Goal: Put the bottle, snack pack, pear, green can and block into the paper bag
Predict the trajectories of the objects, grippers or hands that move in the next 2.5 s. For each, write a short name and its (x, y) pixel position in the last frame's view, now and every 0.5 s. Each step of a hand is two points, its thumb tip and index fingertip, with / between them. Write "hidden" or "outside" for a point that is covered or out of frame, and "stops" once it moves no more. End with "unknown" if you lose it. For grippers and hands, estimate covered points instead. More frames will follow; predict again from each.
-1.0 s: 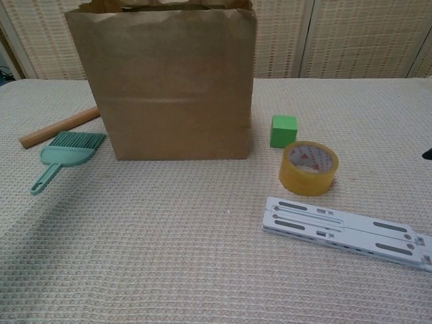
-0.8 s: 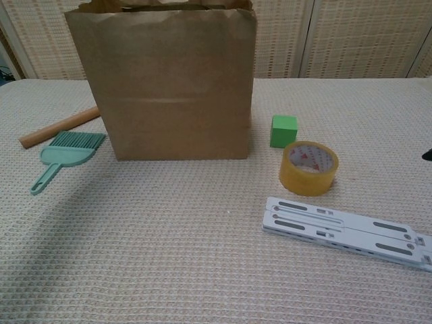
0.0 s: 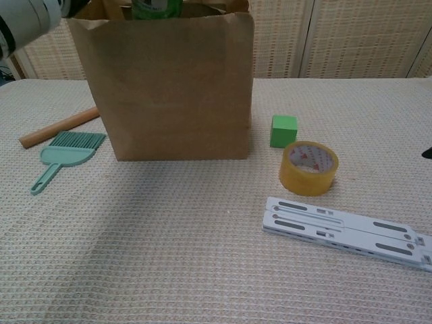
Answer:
green can: (157, 4) (173, 11) (178, 20) hidden hidden hidden
left robot hand: outside (186, 13)/(178, 2) (189, 26)/(184, 7) (222, 34)/(201, 9) outside (26, 11)/(1, 1)

